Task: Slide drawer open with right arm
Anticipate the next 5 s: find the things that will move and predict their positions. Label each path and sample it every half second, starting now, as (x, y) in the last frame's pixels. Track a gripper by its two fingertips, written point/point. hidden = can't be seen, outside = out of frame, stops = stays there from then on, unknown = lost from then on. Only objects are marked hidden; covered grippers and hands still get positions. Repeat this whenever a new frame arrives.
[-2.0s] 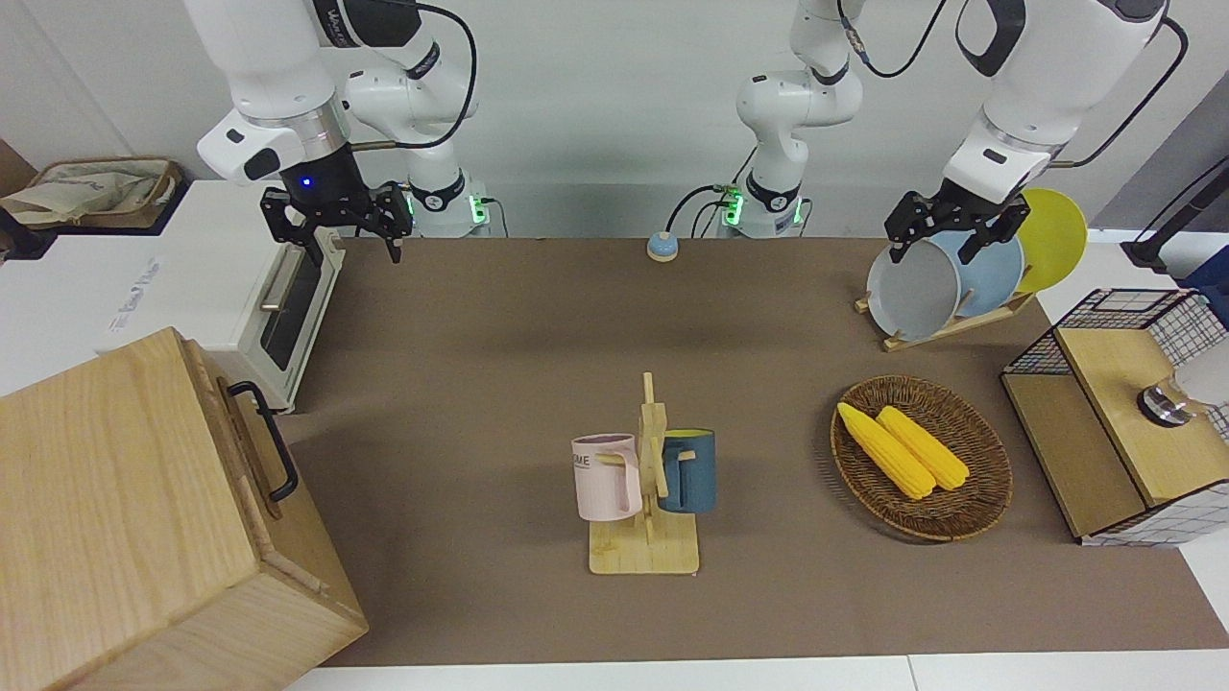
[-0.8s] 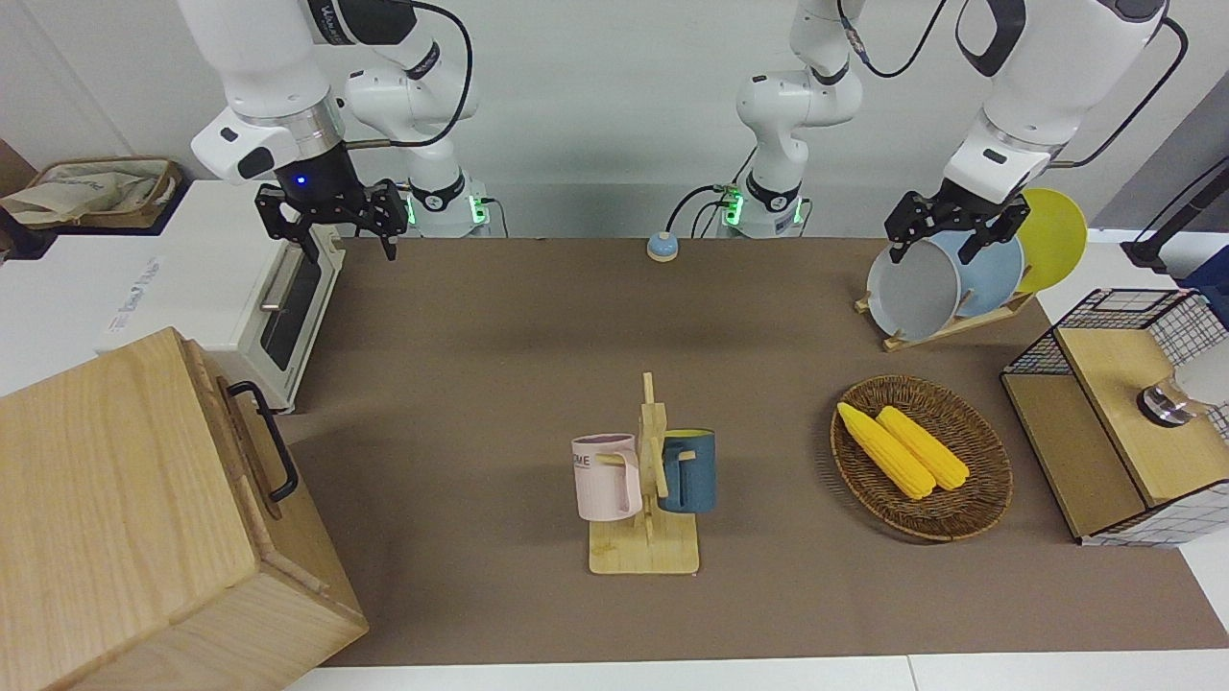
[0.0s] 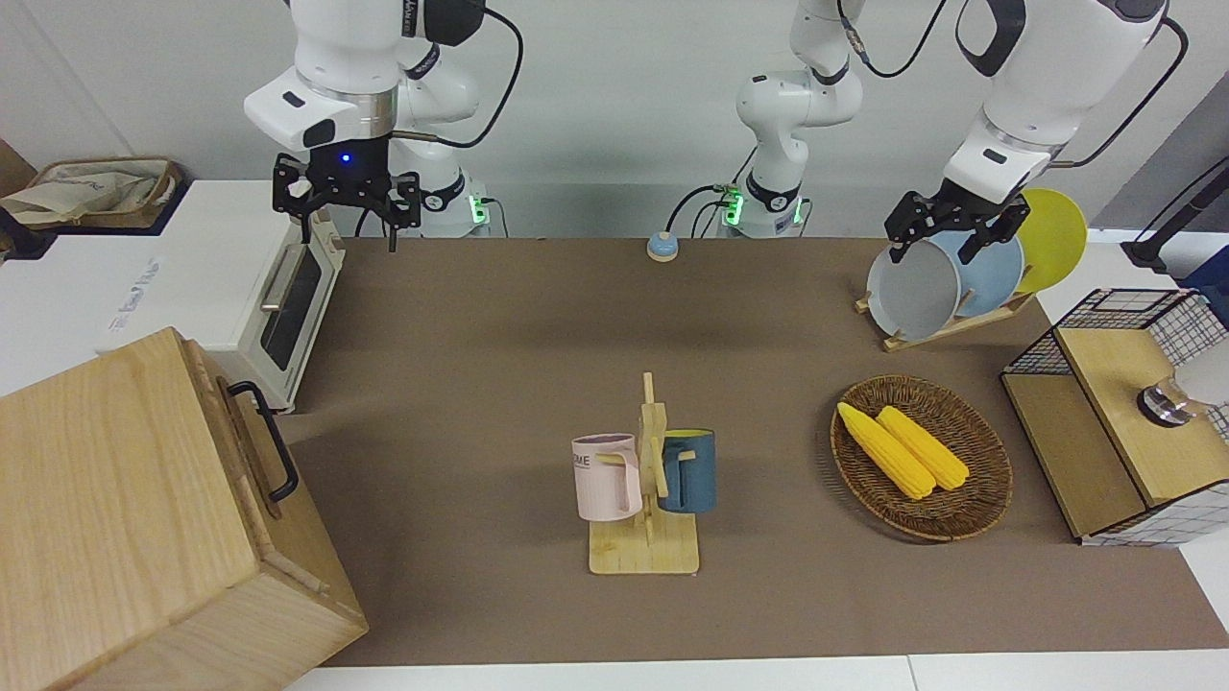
wooden drawer with black handle: (154, 513) (154, 513) (154, 513) (154, 513) (154, 513) (154, 513) (154, 513) (154, 513) (154, 513) (162, 508) (177, 501)
robot's right gripper: (322, 228)/(400, 242) (341, 224)/(412, 248) (320, 256)/(381, 286) (311, 306)/(362, 339) (280, 361)/(325, 392) (263, 395)/(299, 425) (260, 417)/(291, 446) (250, 426)/(282, 453) (255, 447)/(264, 454) (257, 448)/(264, 454) (294, 428)/(301, 434)

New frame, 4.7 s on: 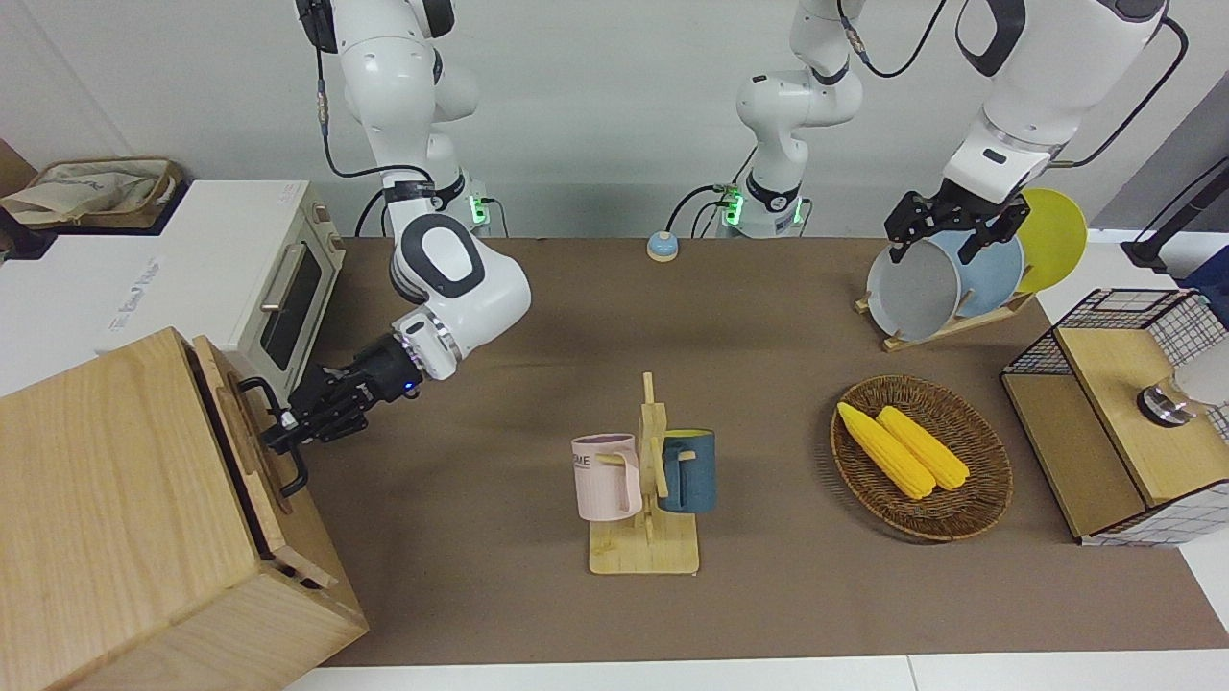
wooden drawer with black handle: (165, 507) (182, 498) (220, 479) (268, 455) (316, 431) (342, 416) (352, 411) stops
small green box: hidden (221, 455) (255, 438) (306, 413) (357, 389) (386, 374) (395, 368) stops
robot's right gripper: (262, 445)/(269, 451) (310, 420)/(316, 426) (357, 395)/(362, 402) (400, 372)/(404, 379) (426, 358)/(429, 366) (451, 342)/(454, 350) (463, 336)/(466, 344) (464, 336)/(466, 343) (476, 316)/(485, 344) (483, 306)/(496, 346) (489, 299)/(512, 338)

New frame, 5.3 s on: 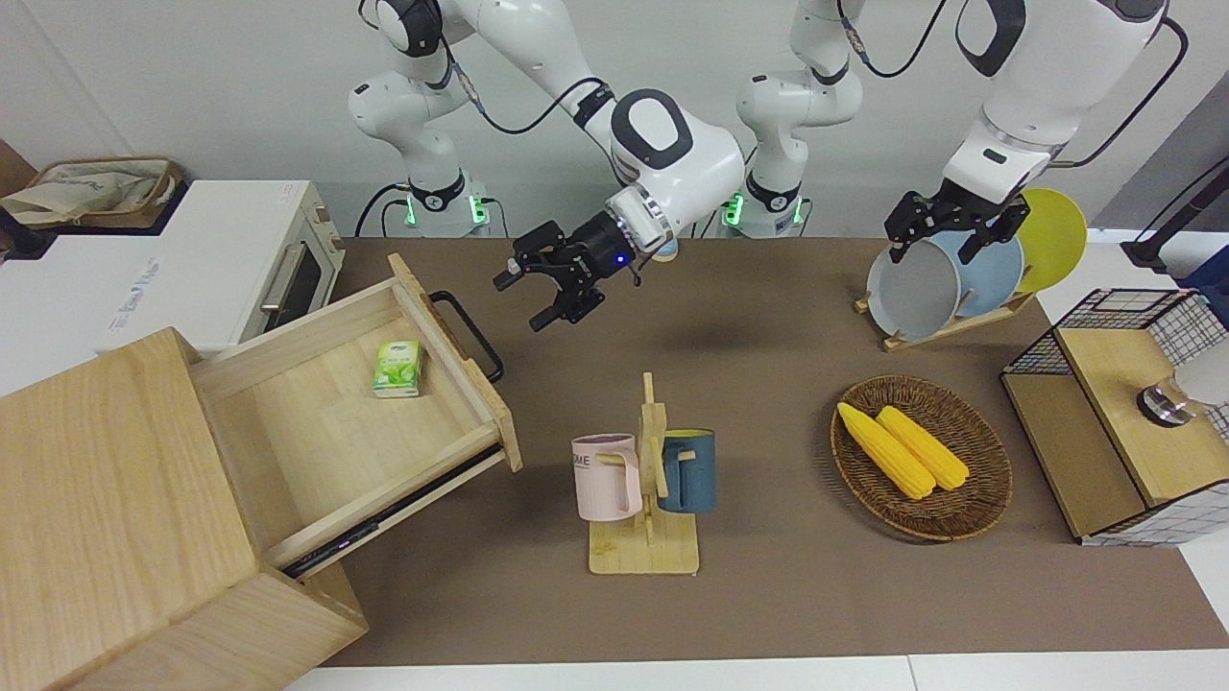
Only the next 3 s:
robot's right gripper: (499, 287)/(531, 325) (477, 251)/(528, 285) (430, 215)/(499, 236) (369, 198)/(444, 209) (319, 215)/(393, 220) (296, 225)/(371, 222) (300, 242)/(371, 236)

